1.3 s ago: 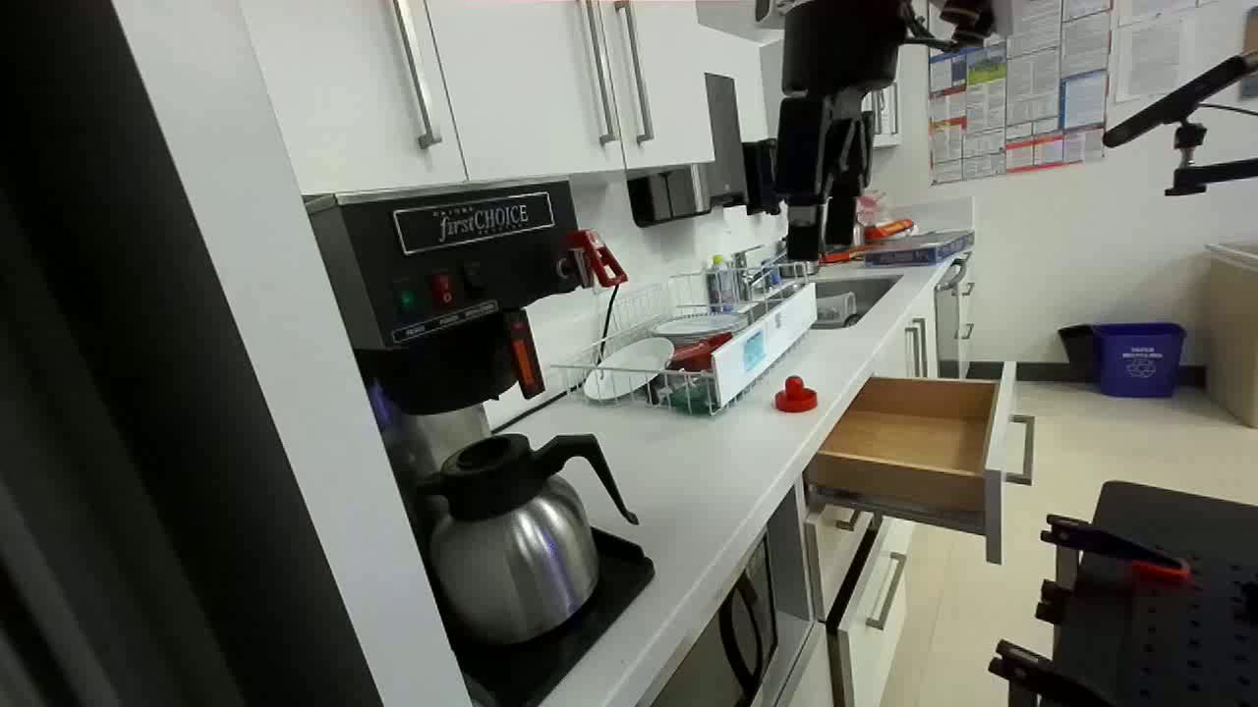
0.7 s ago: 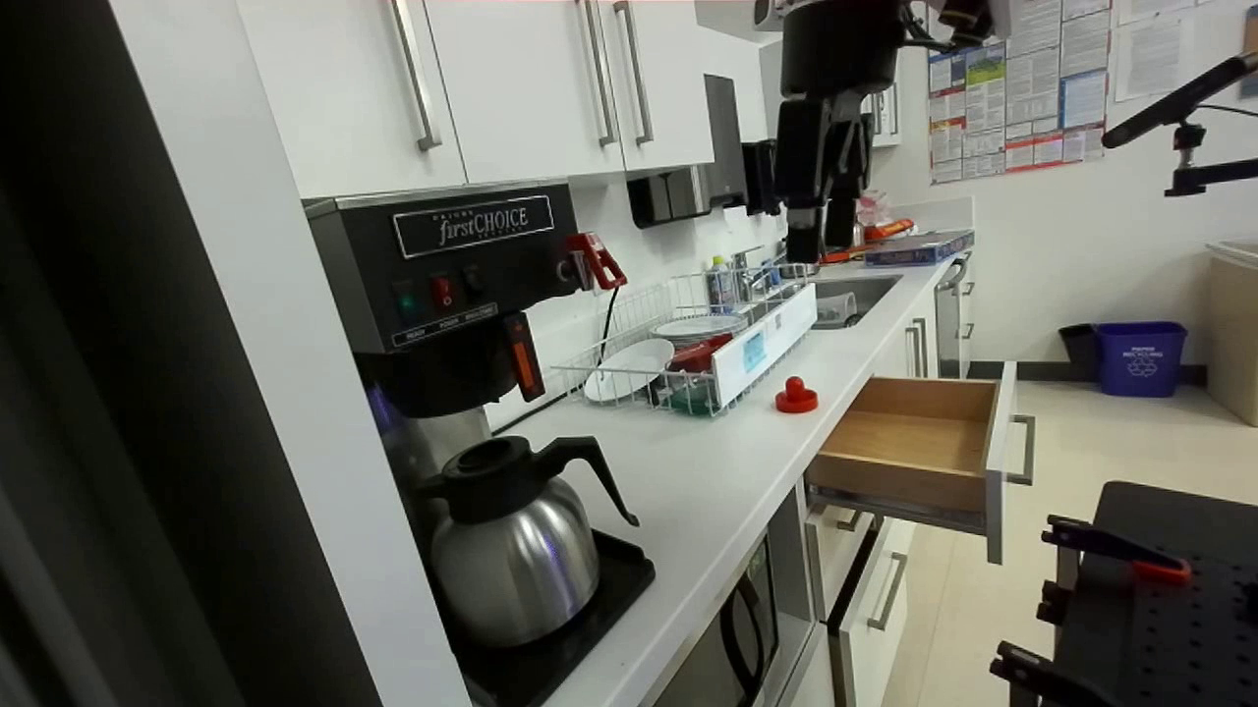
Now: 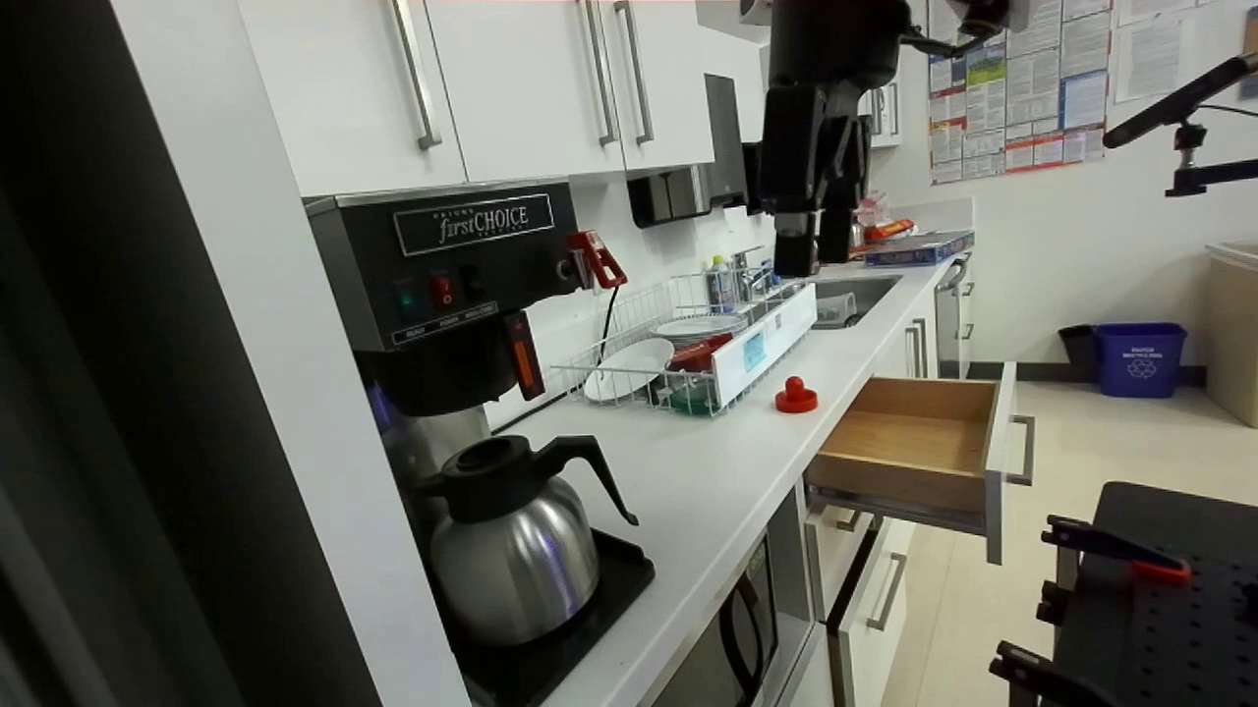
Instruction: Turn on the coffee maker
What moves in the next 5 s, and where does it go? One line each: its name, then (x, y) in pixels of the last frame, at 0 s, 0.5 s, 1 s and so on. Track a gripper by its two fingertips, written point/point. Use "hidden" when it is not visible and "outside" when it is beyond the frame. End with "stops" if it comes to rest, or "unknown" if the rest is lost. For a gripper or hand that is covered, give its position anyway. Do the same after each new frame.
gripper: (829, 264)/(794, 277) (818, 285)/(778, 307) (804, 285)/(751, 308) (686, 291)/(642, 298) (586, 289)/(584, 289) (522, 287)/(520, 287) (518, 282)/(516, 283) (495, 275)/(494, 275) (476, 289)/(475, 289) (457, 292)/(455, 293) (453, 288)/(452, 288)

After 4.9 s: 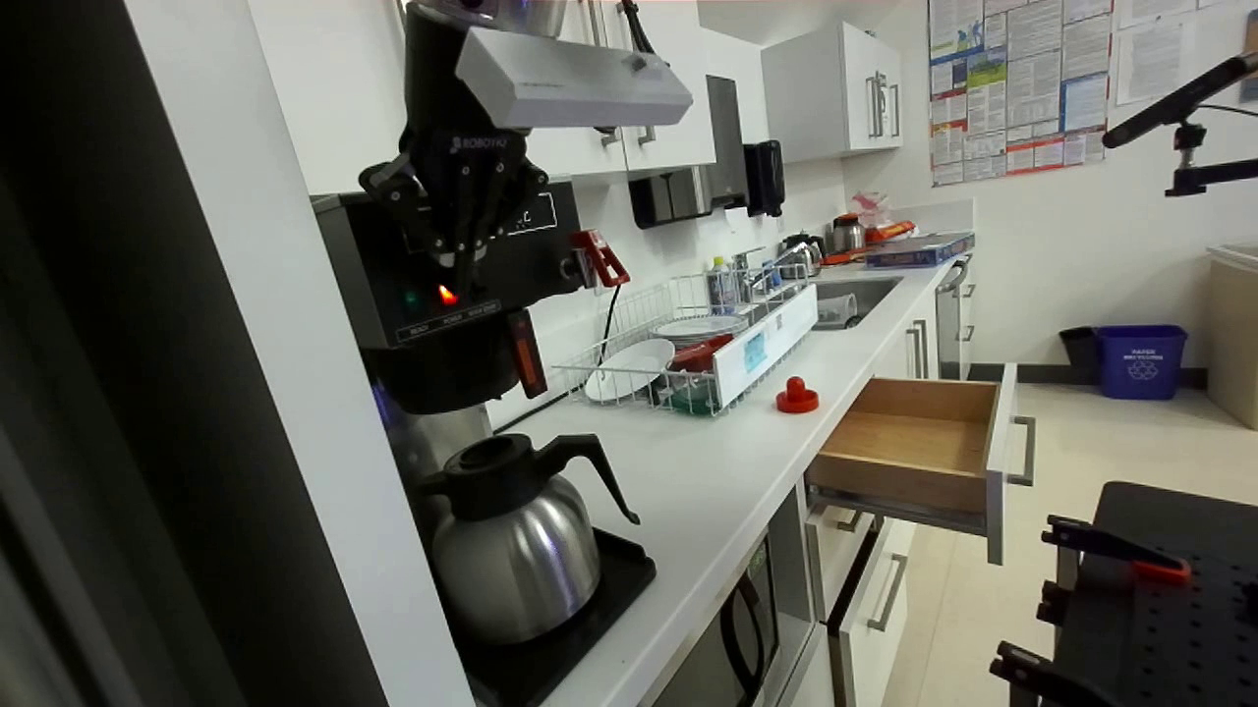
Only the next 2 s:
gripper: (454, 289)/(452, 289) (443, 286)/(441, 287) (484, 229)/(482, 230) (572, 163)/(571, 163) (589, 151)/(588, 151)

